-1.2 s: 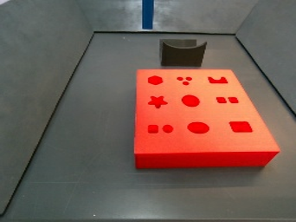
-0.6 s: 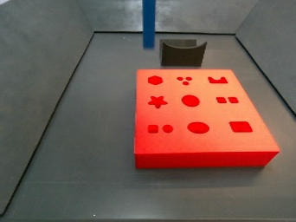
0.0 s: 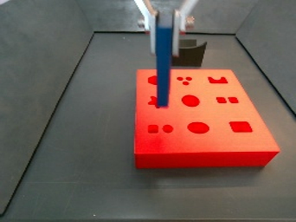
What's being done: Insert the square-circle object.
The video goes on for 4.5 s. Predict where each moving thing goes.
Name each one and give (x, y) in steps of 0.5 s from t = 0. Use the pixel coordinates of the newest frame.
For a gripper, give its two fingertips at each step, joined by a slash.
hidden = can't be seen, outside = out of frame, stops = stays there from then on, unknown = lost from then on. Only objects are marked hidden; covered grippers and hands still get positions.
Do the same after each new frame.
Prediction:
blue square-circle peg: (164, 59) (166, 71) (165, 83) (158, 91) (163, 93) (174, 95) (174, 95) (168, 95) (163, 101) (161, 106)
gripper: (181, 52)/(149, 51) (184, 64)/(153, 59) (178, 86)/(154, 76) (165, 99)/(150, 85) (171, 95)/(160, 80) (178, 101)/(173, 86) (177, 96)/(176, 81) (169, 97)/(169, 80) (159, 103)/(160, 86) (163, 107)/(162, 91)

